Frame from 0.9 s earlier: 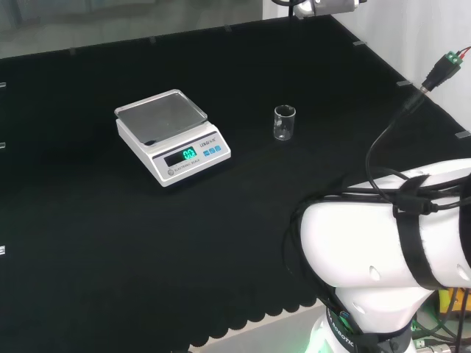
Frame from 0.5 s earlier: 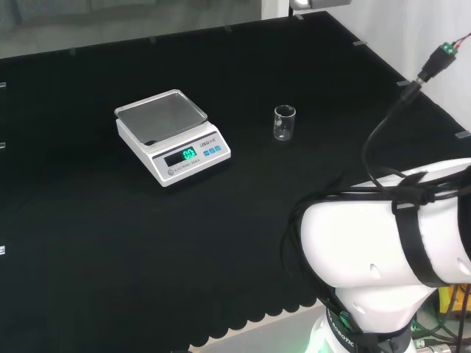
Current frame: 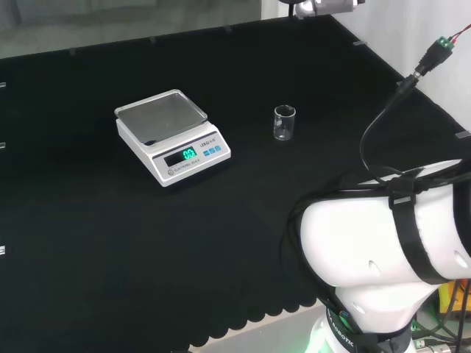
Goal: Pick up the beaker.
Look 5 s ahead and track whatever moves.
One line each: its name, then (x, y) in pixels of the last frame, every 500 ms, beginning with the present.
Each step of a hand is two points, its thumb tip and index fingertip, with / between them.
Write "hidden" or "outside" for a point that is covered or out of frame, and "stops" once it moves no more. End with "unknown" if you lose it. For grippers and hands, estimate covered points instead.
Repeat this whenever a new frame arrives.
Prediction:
five-fingered robot hand: outside (242, 4)/(302, 26) (249, 19)/(305, 38) (255, 34)/(307, 50) (260, 51)/(308, 65) (255, 81)/(300, 93) (257, 95)/(300, 106) (259, 104)/(301, 115) (262, 111)/(300, 120) (265, 117)/(297, 121) (268, 122)/(295, 122)

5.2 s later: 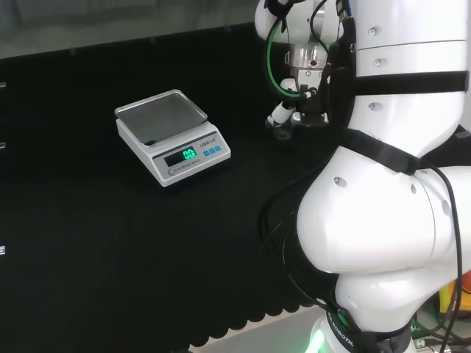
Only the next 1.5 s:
small clear glass beaker: (283, 123) (277, 120) (269, 113) (260, 104)
five-fingered robot hand: (269, 124)/(294, 123) (263, 121)/(286, 119) (254, 114)/(278, 111) (244, 105)/(269, 102)

